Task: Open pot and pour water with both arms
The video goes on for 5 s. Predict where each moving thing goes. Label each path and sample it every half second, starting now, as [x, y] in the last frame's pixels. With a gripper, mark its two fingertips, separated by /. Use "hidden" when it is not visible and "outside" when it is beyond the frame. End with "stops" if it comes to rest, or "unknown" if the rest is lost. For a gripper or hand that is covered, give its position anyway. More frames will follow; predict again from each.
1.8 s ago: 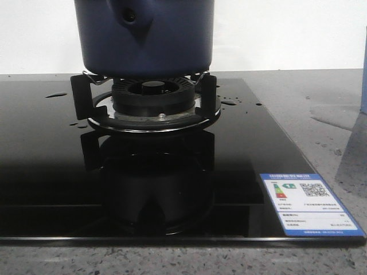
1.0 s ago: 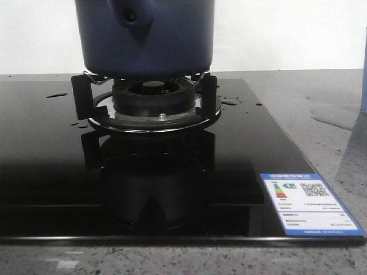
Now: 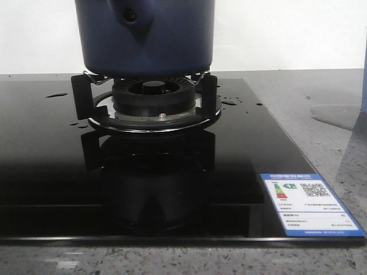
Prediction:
light blue cup: [365, 77] [362, 74] [356, 62] [341, 26] hidden hidden hidden hidden hidden hidden hidden
right gripper: outside outside [344, 41]/[364, 42] [317, 1]/[356, 1] outside outside outside outside outside outside outside

